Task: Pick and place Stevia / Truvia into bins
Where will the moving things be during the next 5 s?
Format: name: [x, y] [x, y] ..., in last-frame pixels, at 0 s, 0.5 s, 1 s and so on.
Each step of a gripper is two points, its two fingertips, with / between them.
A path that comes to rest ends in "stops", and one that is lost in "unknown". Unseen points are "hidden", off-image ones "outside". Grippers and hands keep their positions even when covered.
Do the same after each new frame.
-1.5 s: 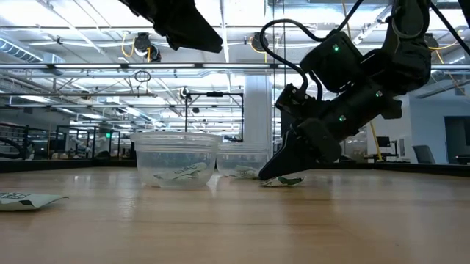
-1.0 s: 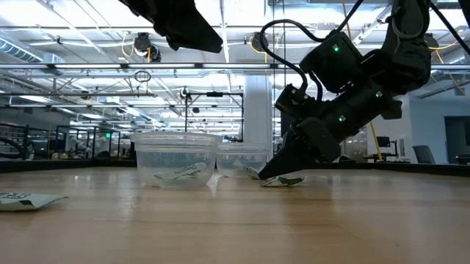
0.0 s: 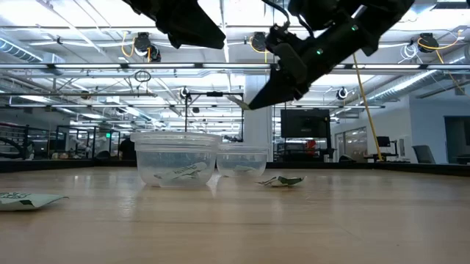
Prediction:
green and white sweetener packet: [239, 103] [239, 131] [239, 159] [239, 170] stops
pale green Stevia packet: [23, 201] [23, 201] [23, 201] [23, 201] [23, 201] [22, 200] [21, 199] [19, 199] [69, 140] [155, 86] [167, 142]
robot's left gripper: [225, 45]/[225, 39] [226, 43]/[227, 36] [226, 43]/[227, 36] [226, 44]/[228, 36] [173, 48]/[162, 28] [38, 52]/[8, 15] outside outside [33, 133]/[32, 133] [169, 83]/[169, 83] [166, 142]/[165, 141]
robot's right gripper: [253, 106]/[253, 106] [246, 137]/[247, 137] [238, 131]/[241, 132] [253, 26]/[250, 33] [305, 77]/[298, 81] [301, 77]/[296, 82] [301, 77]/[296, 82] [301, 77]/[296, 82] [301, 76]/[296, 82] [293, 66]/[288, 71] [294, 69]/[289, 73]

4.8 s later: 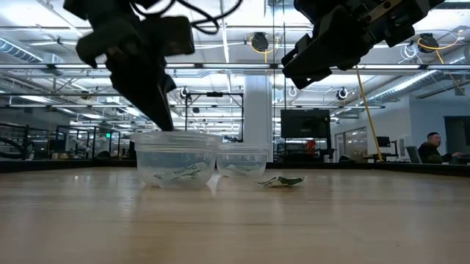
pale green Stevia packet: [166, 139] [169, 148] [172, 158] [175, 167] stops
green and white sweetener packet: [282, 181] [282, 181] [282, 181] [282, 181] [282, 181] [282, 181] [281, 181] [273, 167] [260, 145] [248, 122] [247, 142]
robot's left gripper: [170, 131]/[169, 131] [170, 141]/[168, 140] [200, 91]/[198, 88] [206, 39]/[205, 37] [207, 43]/[207, 41] stops
robot's right gripper: [293, 67]/[288, 71] [295, 70]/[289, 74] [284, 102]/[277, 104] [298, 135]/[290, 136] [283, 162]/[273, 158] [286, 173]/[272, 164] [281, 186]/[270, 176] [280, 191]/[275, 187] [255, 114]/[255, 114] [243, 120]/[244, 120] [240, 139]/[240, 139]

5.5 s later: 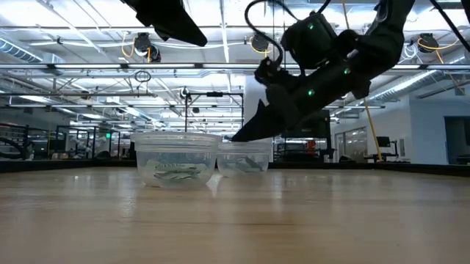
green and white sweetener packet: hidden hidden hidden hidden hidden hidden hidden [377, 124] [278, 127] [242, 143] [237, 151]
robot's right gripper: [236, 139]/[238, 139] [302, 58]/[295, 62] outside outside outside outside outside [340, 94]/[340, 94] [266, 103]/[266, 103] [244, 140]/[245, 140] [237, 111]/[240, 113]

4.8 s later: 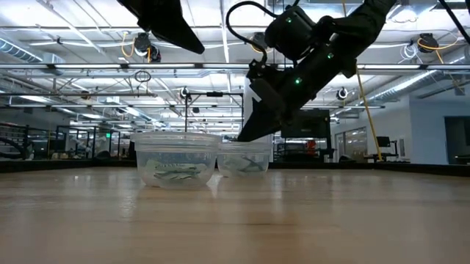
green and white sweetener packet: [237, 148] [237, 155] [236, 162] stops
robot's left gripper: [205, 51]/[205, 51] [207, 45]/[207, 43] [266, 23]/[265, 19] [368, 34]/[377, 15] outside outside outside outside outside outside outside
robot's right gripper: [243, 139]/[246, 139] [256, 57]/[255, 63] outside/[300, 6] outside outside outside outside [311, 3]/[307, 15] [317, 24]/[314, 35] outside/[316, 8] outside/[311, 9]

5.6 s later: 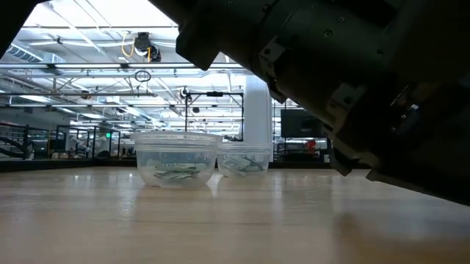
pale green Stevia packet: hidden hidden [429, 190] [242, 101] [147, 84] [176, 141] [175, 145] [175, 151] stops
robot's left gripper: outside outside outside [230, 62]/[230, 62] [159, 85]/[159, 85] [180, 147]/[180, 147] [183, 143]/[183, 143] [175, 99]/[172, 95] outside outside outside
robot's right gripper: outside/[310, 13] outside outside outside outside outside outside outside outside outside/[377, 3] [386, 9]/[375, 18]

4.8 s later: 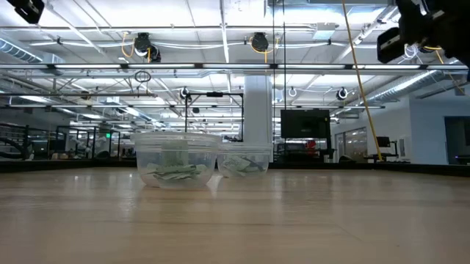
robot's left gripper: outside outside [81, 24]/[59, 7] [81, 43]/[59, 28] stops
robot's right gripper: outside [378, 15]/[369, 23] stops

